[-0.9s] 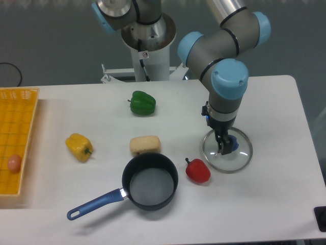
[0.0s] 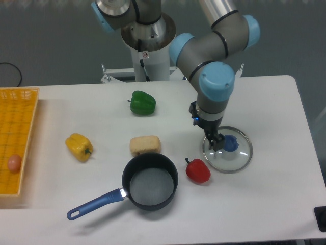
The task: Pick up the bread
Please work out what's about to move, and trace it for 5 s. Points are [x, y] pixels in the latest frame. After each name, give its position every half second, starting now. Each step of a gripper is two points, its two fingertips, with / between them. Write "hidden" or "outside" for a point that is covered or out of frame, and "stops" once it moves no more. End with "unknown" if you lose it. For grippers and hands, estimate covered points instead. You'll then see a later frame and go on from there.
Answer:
beige bread roll: [145, 145] [145, 145] [145, 145] [145, 145] [145, 145] [145, 145] [145, 145] [145, 144] [168, 137] [191, 131] [209, 126]
gripper: [212, 147]/[196, 125] [187, 142]/[171, 122] [173, 139]/[158, 120] [168, 141]/[150, 124] [168, 146]/[149, 130] [164, 150]/[146, 135] [160, 148]/[146, 136] [155, 144]/[152, 141] [161, 140]/[159, 138] [193, 131]/[191, 128] [227, 128]/[225, 124]

